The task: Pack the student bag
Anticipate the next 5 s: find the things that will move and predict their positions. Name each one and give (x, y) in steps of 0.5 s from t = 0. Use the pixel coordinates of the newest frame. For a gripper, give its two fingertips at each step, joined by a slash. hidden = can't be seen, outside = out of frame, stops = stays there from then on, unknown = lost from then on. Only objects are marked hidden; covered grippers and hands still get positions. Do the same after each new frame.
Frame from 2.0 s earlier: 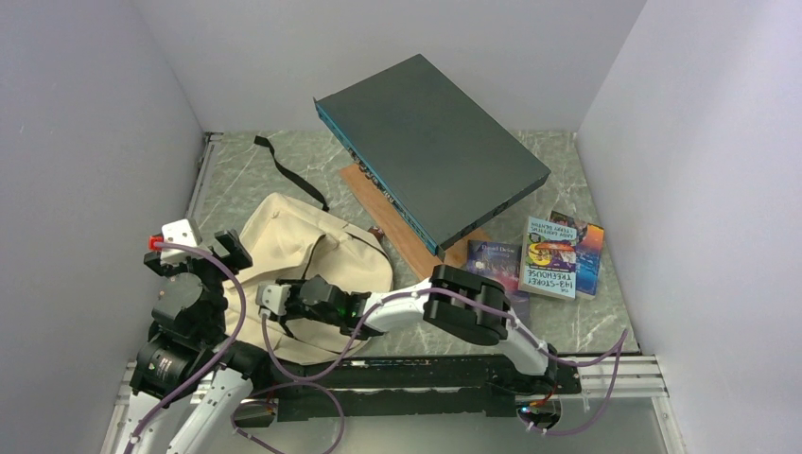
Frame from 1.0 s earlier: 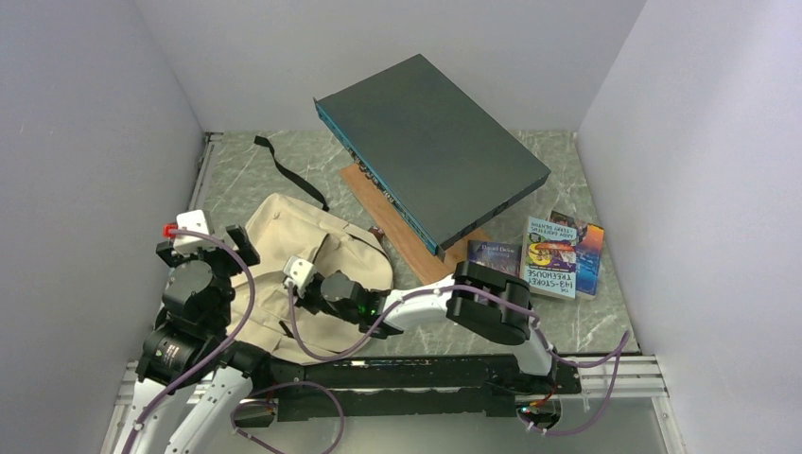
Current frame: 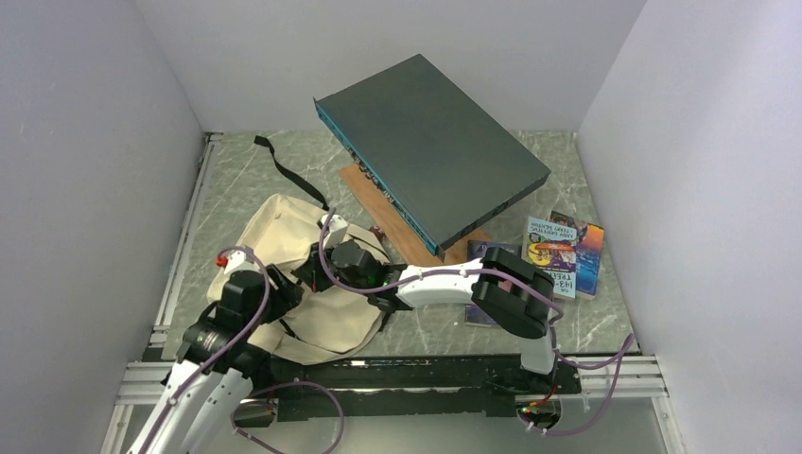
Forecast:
robot's left gripper: (281, 300)/(300, 289) (296, 299)/(296, 299) (286, 302)/(286, 302) stops
robot's right gripper: (297, 271)/(297, 271) (301, 275)/(301, 275) (306, 238)/(306, 238) (284, 283)/(293, 276) (283, 284)/(298, 273) (283, 285)/(297, 275) (284, 292)/(295, 284) (288, 290)/(289, 290) (297, 263)/(297, 263) (289, 278)/(295, 271) (281, 298)/(290, 285)

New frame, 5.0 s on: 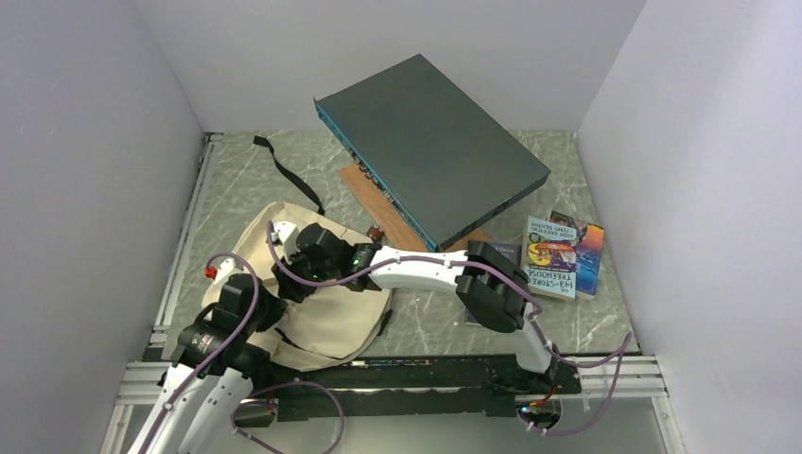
robot's left gripper: (284, 303)/(284, 303) (284, 304)/(284, 304) (280, 304)/(280, 304) (278, 304)/(278, 304) (257, 292)/(282, 275) (207, 284)/(242, 271) (206, 290)/(242, 278) (215, 285)/(249, 271) (223, 287)/(256, 275) stops
robot's right gripper: (280, 297)/(288, 284) (279, 298)/(284, 291) (295, 270)/(295, 270) (290, 260)/(292, 258) (286, 281)/(300, 272) (269, 294)/(287, 286) (280, 290)/(298, 280) (289, 287)/(307, 276) (282, 280)/(300, 270) (287, 298)/(304, 289) (286, 302)/(290, 299)

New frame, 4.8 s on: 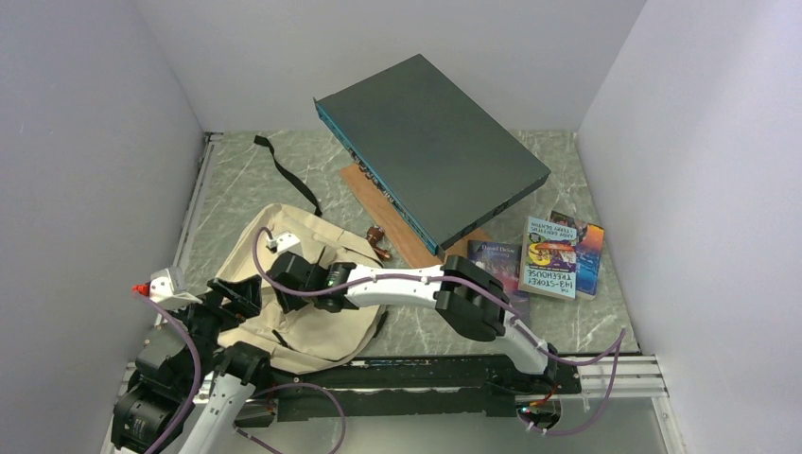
robot's left gripper: (223, 287)/(257, 275) (225, 289)/(259, 277) (264, 309)/(281, 295) (276, 317)/(295, 301) (278, 318)/(298, 300) (261, 302)/(289, 283) (286, 301)/(299, 289) (281, 311)/(299, 292) (288, 304)/(290, 302) (286, 299)/(286, 299) (283, 298)/(283, 298)
robot's right gripper: (281, 302)/(292, 295) (287, 297)/(287, 297) (291, 285)/(291, 285) (290, 286)/(291, 286) (290, 286)/(290, 286) (290, 283)/(290, 283) (299, 285)/(299, 285) (302, 269)/(302, 269) (304, 267)/(304, 267) (314, 245)/(314, 245) (321, 225)/(321, 225)

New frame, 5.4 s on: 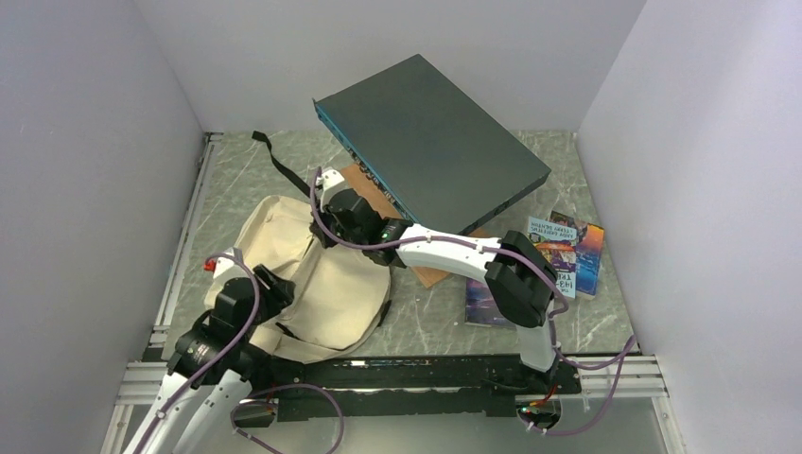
robot's left gripper: (274, 293)/(292, 283) (293, 266)/(313, 265) (300, 269)/(300, 269) (300, 269)/(300, 269) (299, 281)/(299, 281) (292, 269)/(294, 269) (285, 255)/(316, 259) (265, 267)/(298, 264) (240, 277)/(280, 268) stops
robot's right gripper: (313, 228)/(313, 228) (306, 235)/(306, 235) (315, 227)/(315, 227) (313, 213)/(313, 213) (334, 191)/(334, 191) (321, 255)/(342, 234) (376, 316)/(393, 289) (337, 349)/(354, 327) (293, 349)/(307, 329) (281, 349)/(290, 335) (287, 340)/(291, 334)

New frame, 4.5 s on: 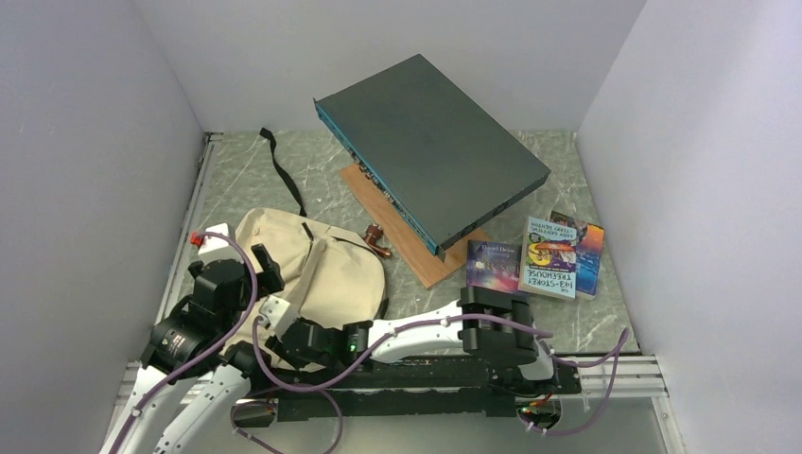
beige canvas backpack: (301, 291) (301, 291) (306, 292) (312, 292) (322, 295) stops
robot's left gripper: (237, 276)/(276, 265) (238, 275)/(277, 264) (239, 275)/(278, 265) (268, 314)/(292, 294) (279, 317)/(303, 295) stops
robot's right gripper: (281, 348)/(289, 335) (287, 340)/(291, 334) (295, 335)/(295, 335) (309, 329)/(309, 329) (320, 333)/(320, 333) (314, 332)/(315, 332) (302, 330)/(306, 323) (307, 344)/(311, 336) (323, 339)/(323, 339) (372, 343)/(372, 343) (387, 319)/(387, 319)

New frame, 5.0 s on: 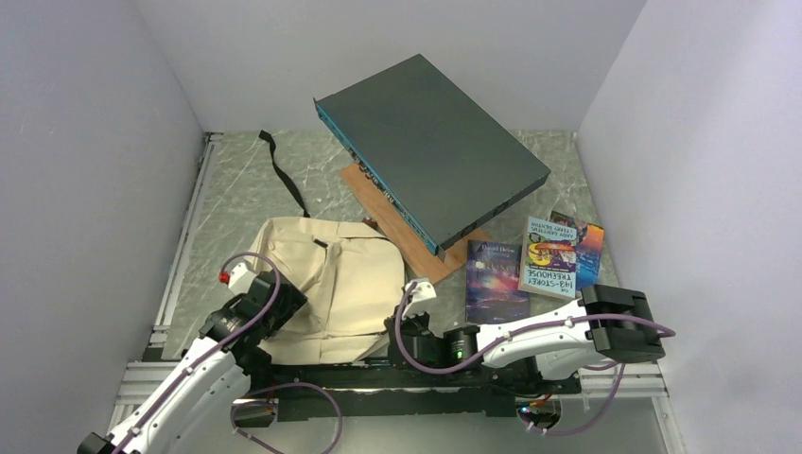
beige canvas backpack: (322, 292) (322, 292) (322, 292) (322, 292) (324, 292) (325, 292) (325, 292) (324, 292) (321, 293) (312, 292) (306, 290)
robot's left gripper: (276, 319)/(300, 296) (321, 292)/(339, 290) (347, 334)/(365, 345) (356, 335)/(356, 335) (351, 333)/(357, 335) (364, 307)/(383, 322) (375, 317)/(389, 330) (373, 322)/(373, 322) (347, 326)/(347, 326) (297, 297)/(297, 297) (245, 285)/(245, 285)
robot's right gripper: (387, 319)/(387, 319) (378, 325)/(379, 325) (378, 322)/(378, 322) (398, 313)/(398, 313) (410, 297)/(410, 297) (399, 304)/(399, 304) (402, 306)/(402, 306) (408, 303)/(408, 303) (401, 292)/(401, 292) (377, 283)/(377, 283) (381, 241)/(381, 241)

